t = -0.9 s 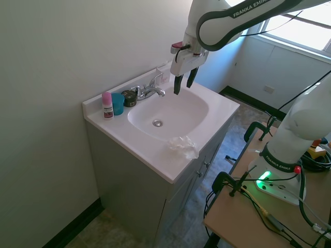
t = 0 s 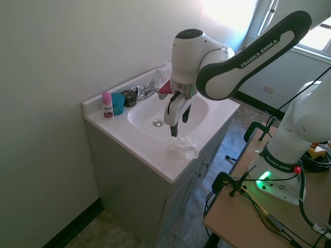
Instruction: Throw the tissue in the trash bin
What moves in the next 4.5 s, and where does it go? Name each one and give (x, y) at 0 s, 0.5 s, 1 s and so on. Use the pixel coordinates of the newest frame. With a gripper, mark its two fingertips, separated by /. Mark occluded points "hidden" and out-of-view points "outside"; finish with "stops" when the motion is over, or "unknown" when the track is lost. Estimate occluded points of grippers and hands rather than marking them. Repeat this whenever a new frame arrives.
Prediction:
crumpled white tissue: (185, 147) (186, 147) (187, 147) (185, 144) (175, 113) (181, 89) (201, 78) (214, 70) (208, 72) hidden
robot gripper: (174, 136)/(185, 122) (177, 149)/(187, 134) (178, 152)/(186, 141) (179, 147)/(183, 141) (173, 114)/(176, 112) (181, 89)/(183, 88) (200, 77)/(202, 77) (213, 69)/(215, 69) (205, 71)/(208, 71) (201, 70)/(208, 72)

